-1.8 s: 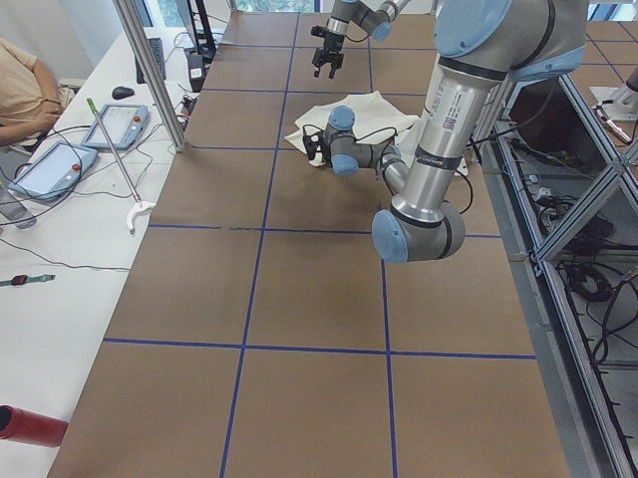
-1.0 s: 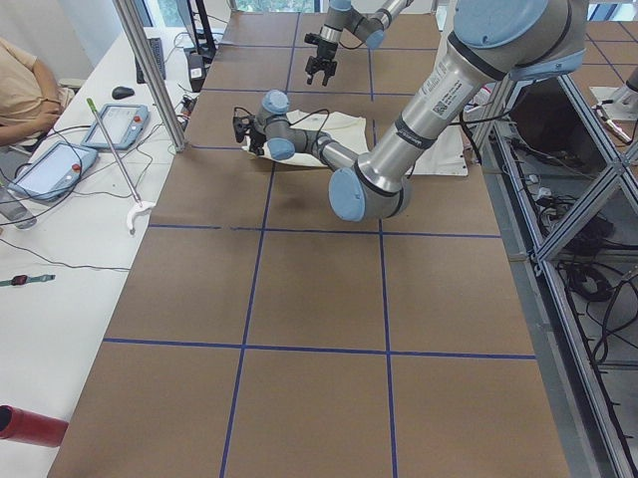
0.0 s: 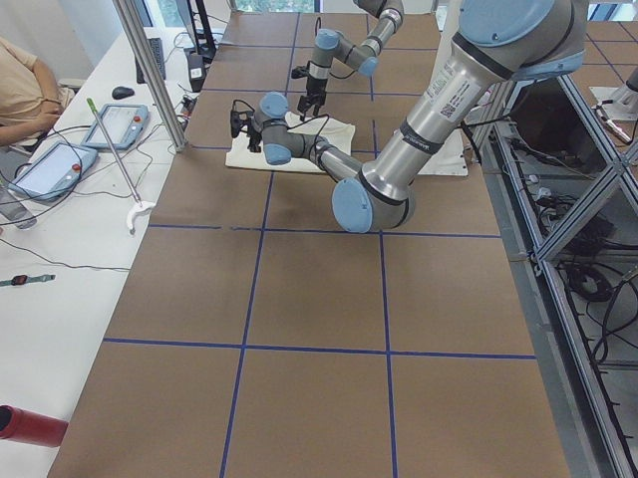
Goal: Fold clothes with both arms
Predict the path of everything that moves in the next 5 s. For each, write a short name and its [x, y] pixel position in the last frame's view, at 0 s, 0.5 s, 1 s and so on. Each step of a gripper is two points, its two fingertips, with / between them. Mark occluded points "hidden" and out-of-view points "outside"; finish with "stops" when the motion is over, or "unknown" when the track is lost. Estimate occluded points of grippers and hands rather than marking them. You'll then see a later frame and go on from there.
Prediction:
robot's left gripper: [249, 148]/[249, 137] [251, 150]/[250, 139] [253, 156]/[252, 145] [253, 158]/[252, 147] [253, 157]/[253, 146] [253, 157]/[253, 146] [254, 156]/[253, 145] [255, 156]/[255, 145] [258, 161]/[258, 149] stops
robot's right gripper: [301, 121]/[314, 117] [323, 133]/[326, 120] [345, 134]/[341, 119] [347, 132]/[342, 117] [338, 121]/[333, 106] [341, 110]/[336, 95] [331, 108]/[328, 92] [311, 120]/[314, 106] [291, 123]/[295, 109] [276, 109]/[280, 95] [292, 108]/[299, 97]

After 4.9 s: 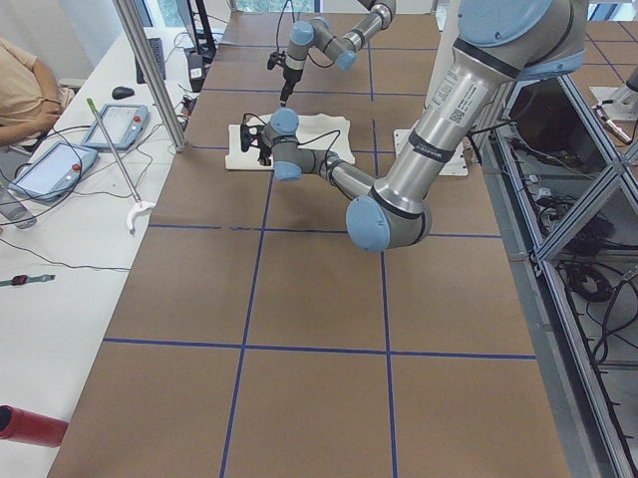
robot's left gripper: [260, 159]/[259, 147] [262, 156]/[262, 144] [263, 156]/[263, 144] [265, 157]/[265, 145] [265, 157]/[265, 145] [265, 157]/[265, 145] [269, 155]/[269, 143] [315, 152]/[311, 140] [359, 165]/[354, 154] [371, 168]/[366, 157] [368, 167]/[363, 156]
robot's right gripper: [288, 107]/[295, 96] [310, 116]/[323, 110] [323, 122]/[337, 118] [332, 124]/[346, 119] [336, 123]/[346, 120] [341, 123]/[341, 123] [341, 121]/[342, 120] [352, 117]/[353, 117] stops

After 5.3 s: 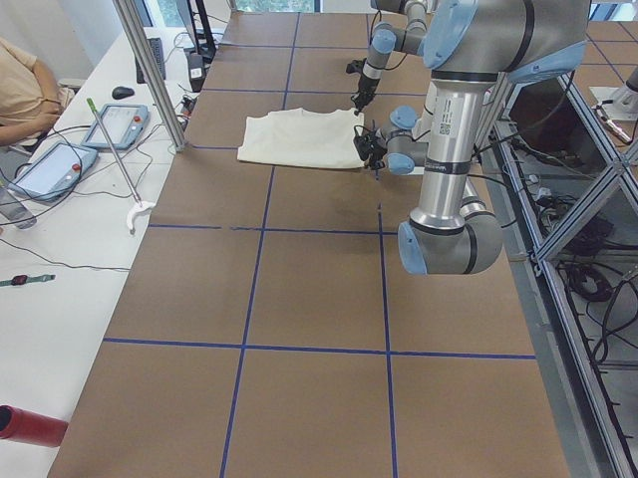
cream shirt: [303, 139] [303, 139] [303, 139] [303, 139] [314, 135] [321, 133] [314, 134] [307, 135] [300, 136] [293, 136] [287, 136]
robot's left gripper: [366, 168]/[361, 156] [363, 171]/[359, 161] [361, 166]/[361, 166] [359, 156]/[358, 155] [370, 140]/[370, 140] [371, 135]/[371, 134] [343, 126]/[343, 126] [319, 124]/[319, 123] [297, 132]/[297, 132] [283, 140]/[283, 139] [273, 146]/[273, 145]
robot's right gripper: [356, 116]/[356, 115] [356, 116]/[356, 115] [356, 116]/[356, 115] [357, 116]/[358, 116] [365, 107]/[365, 106] [360, 93]/[360, 93] [334, 92]/[334, 92] [317, 92]/[318, 92] [301, 100]/[301, 100] [284, 107]/[284, 107] [274, 110]/[275, 110]

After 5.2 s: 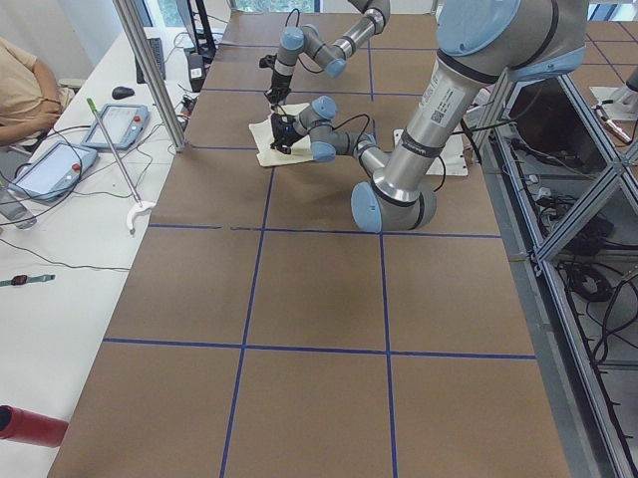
robot's left gripper: [271, 149]/[271, 148] [258, 151]/[258, 151] [250, 156]/[248, 144] [241, 161]/[240, 150] [215, 190]/[219, 178] [186, 230]/[196, 215] [202, 275]/[215, 254] [262, 319]/[277, 286] [265, 321]/[280, 288] [264, 321]/[280, 288] [260, 316]/[277, 284]
robot's right gripper: [272, 111]/[273, 110] [259, 108]/[264, 106] [248, 98]/[261, 92] [250, 91]/[263, 84] [253, 44]/[262, 38] [272, 5]/outside outside [296, 0]/outside [304, 10]/[305, 1] [308, 17]/[309, 8] [308, 18]/[309, 9]

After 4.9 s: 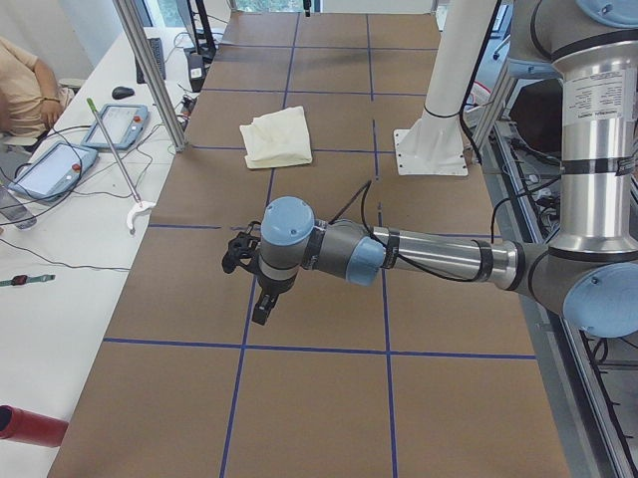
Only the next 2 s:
robot's left gripper: [261, 317]/[278, 285] [260, 315]/[277, 283] [267, 321]/[283, 289] [255, 309]/[274, 279] [248, 302]/[268, 272]

